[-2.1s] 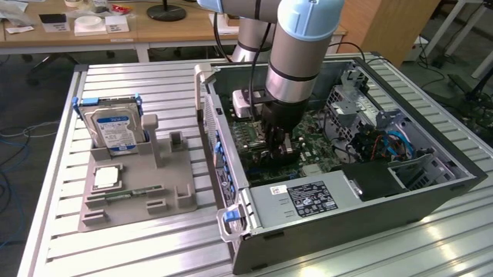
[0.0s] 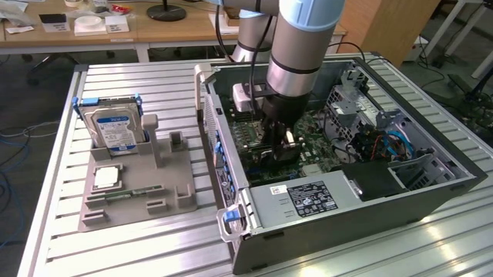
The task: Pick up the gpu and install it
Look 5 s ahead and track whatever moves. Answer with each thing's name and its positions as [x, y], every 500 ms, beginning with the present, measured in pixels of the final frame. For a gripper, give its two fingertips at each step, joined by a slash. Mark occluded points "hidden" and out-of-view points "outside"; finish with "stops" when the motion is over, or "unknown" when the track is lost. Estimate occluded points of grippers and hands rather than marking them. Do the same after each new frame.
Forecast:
gripper: [267, 144]/[274, 162] [268, 138]/[276, 156] [270, 131]/[277, 150] [271, 127]/[278, 145] [271, 125]/[279, 143] [271, 125]/[279, 143] [271, 125]/[279, 143] [271, 125]/[279, 143] [272, 128]/[278, 141] [274, 133]/[276, 136] [275, 134]/[275, 134]

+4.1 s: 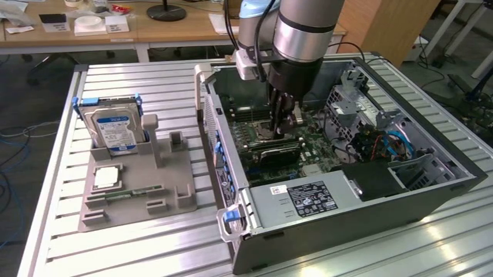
gripper: [273, 129]/[277, 140] [275, 134]/[275, 135] [275, 134]/[275, 134] [277, 134]/[277, 134] [276, 136]/[276, 137] [275, 139]/[275, 139] stops

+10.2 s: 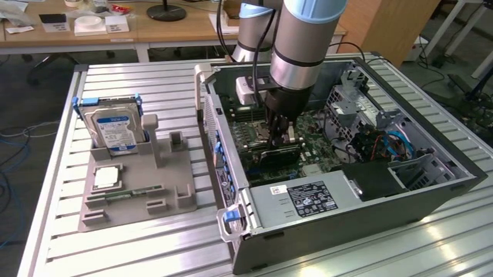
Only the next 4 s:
gripper: [272, 148]/[272, 148] [272, 148]/[272, 148] [272, 148]/[272, 148] [272, 148]/[272, 148] [272, 148]/[272, 148] [272, 146]/[272, 147] [273, 144]/[273, 144] [274, 141]/[274, 141] [275, 138]/[275, 138]

